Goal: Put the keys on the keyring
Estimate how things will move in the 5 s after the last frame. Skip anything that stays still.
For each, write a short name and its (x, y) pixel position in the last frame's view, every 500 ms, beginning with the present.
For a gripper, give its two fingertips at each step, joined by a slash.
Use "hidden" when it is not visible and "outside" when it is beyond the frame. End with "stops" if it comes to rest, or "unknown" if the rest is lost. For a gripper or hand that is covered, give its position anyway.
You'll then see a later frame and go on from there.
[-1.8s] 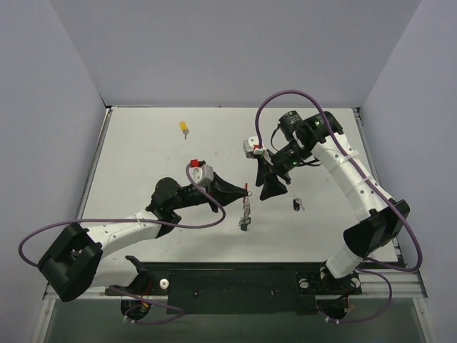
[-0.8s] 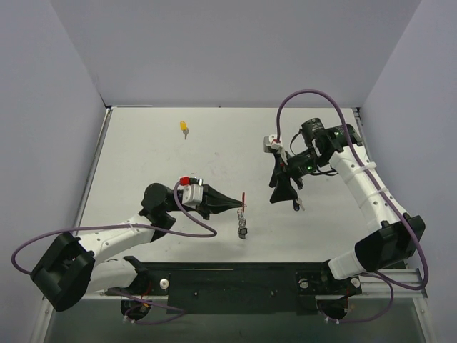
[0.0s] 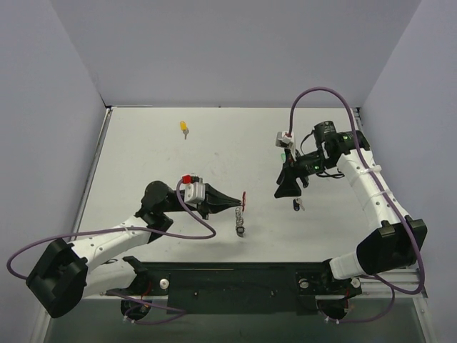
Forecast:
metal keyring holder with red handle and keys: (241, 212) (231, 200) (225, 203) stops
robot's left gripper: (240, 202)/(240, 202) (230, 190)/(230, 190) (225, 188)/(225, 188) stops
robot's right gripper: (275, 195)/(277, 183) (295, 197)/(302, 189) (299, 193)/(305, 189) (298, 196)/(304, 193) (295, 196)/(299, 194) (295, 199)/(299, 197) stops

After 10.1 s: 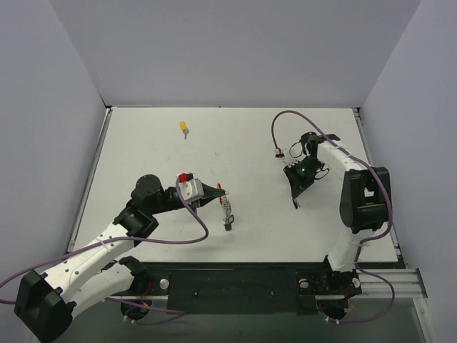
metal keyring holder with red handle and keys: (225, 205) (224, 211) (237, 221) (243, 225) (243, 224) (243, 222) (247, 228) (241, 210) (241, 205) (241, 198) (241, 195)
key with black tag: (296, 202) (289, 188) (277, 199) (270, 207) (265, 212) (261, 217) (259, 216) (265, 207) stops
robot's left gripper: (225, 192)/(225, 192) (224, 199)/(224, 199) (235, 211)/(235, 211) (247, 214)/(247, 214) (250, 218)/(250, 218) (246, 215)/(246, 215) (246, 215)/(246, 215) (240, 202)/(240, 202) (244, 198)/(244, 198) (246, 192)/(246, 192) (243, 180)/(243, 180)
robot's right gripper: (294, 197)/(295, 196) (292, 187)/(292, 185) (279, 199)/(278, 196) (274, 202)/(273, 200) (266, 212)/(265, 209) (262, 214)/(261, 212) (260, 213)/(259, 210) (265, 205)/(264, 203) (271, 200)/(271, 198) stops

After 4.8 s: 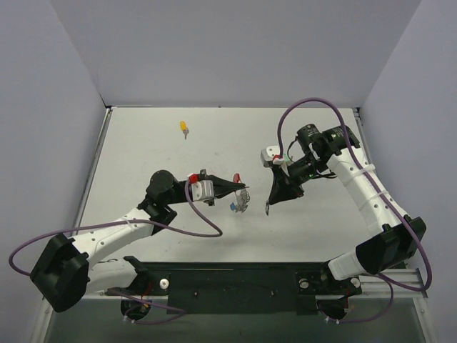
metal keyring holder with red handle and keys: (241, 194) (242, 199) (244, 205) (249, 214) (252, 217) (247, 213) (247, 213) (245, 211) (232, 203) (222, 207) (216, 208)
key with black tag: (267, 208) (267, 209) (268, 209) (268, 208) (266, 209) (260, 212) (259, 212) (271, 204) (301, 213) (312, 216) (307, 208)
robot's left gripper: (244, 185)/(244, 185) (243, 180)/(243, 180) (242, 190)/(242, 190) (261, 209)/(261, 209) (247, 207)/(247, 207) (246, 207)/(246, 207) (248, 206)/(248, 206) (244, 201)/(244, 201) (232, 190)/(232, 190) (219, 198)/(219, 198) (217, 197)/(217, 197)
robot's right gripper: (269, 203)/(269, 201) (270, 202)/(269, 200) (270, 204)/(269, 202) (269, 205)/(269, 203) (269, 202)/(269, 200) (262, 205)/(262, 204) (260, 206)/(260, 205) (272, 198)/(272, 197) (305, 209)/(306, 207) (317, 215)/(318, 214) (308, 201)/(309, 200)

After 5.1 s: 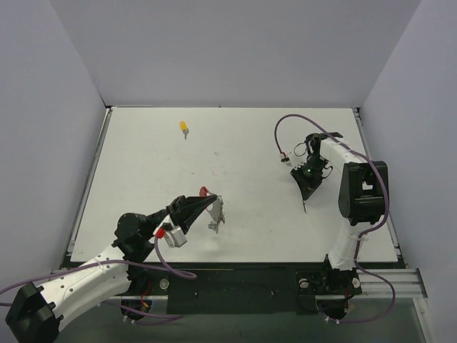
metal keyring holder with red handle and keys: (214, 207) (221, 210) (221, 210) (224, 209) (230, 208) (237, 207) (243, 200) (243, 205) (242, 204) (241, 202) (238, 199)
robot's left gripper: (216, 196)/(216, 196) (217, 197)/(217, 197) (217, 197)/(217, 197) (219, 200)/(219, 200) (229, 208)/(229, 208) (237, 199)/(237, 199) (244, 188)/(244, 188) (243, 184)/(243, 184) stops
robot's right gripper: (304, 200)/(306, 199) (300, 200)/(301, 199) (299, 200)/(301, 199) (300, 200)/(306, 196) (289, 192)/(291, 179) (262, 192)/(256, 176) (250, 189)/(247, 177) (246, 190)/(244, 182) (245, 190)/(243, 184) stops

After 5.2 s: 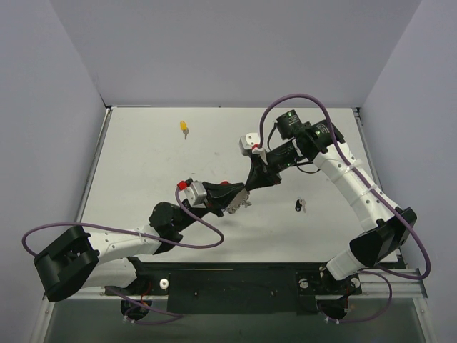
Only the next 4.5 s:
metal keyring holder with red handle and keys: (236, 198) (239, 199) (237, 198) (242, 201) (246, 204) (242, 203) (242, 202) (248, 207) stops
robot's left gripper: (243, 184)/(243, 184) (242, 185)/(242, 185) (241, 185)/(241, 185) (244, 189)/(244, 189) (244, 189)/(244, 189) (244, 189)/(244, 189) (244, 189)/(244, 189) (235, 185)/(237, 189) (238, 181)/(244, 196) (244, 186)/(249, 200)
robot's right gripper: (246, 189)/(245, 187) (249, 194)/(247, 188) (251, 196)/(248, 189) (249, 194)/(247, 188) (248, 193)/(246, 187) (247, 192)/(246, 188) (246, 192)/(246, 190) (249, 195)/(248, 193) (254, 197)/(253, 195) (254, 198)/(254, 196)

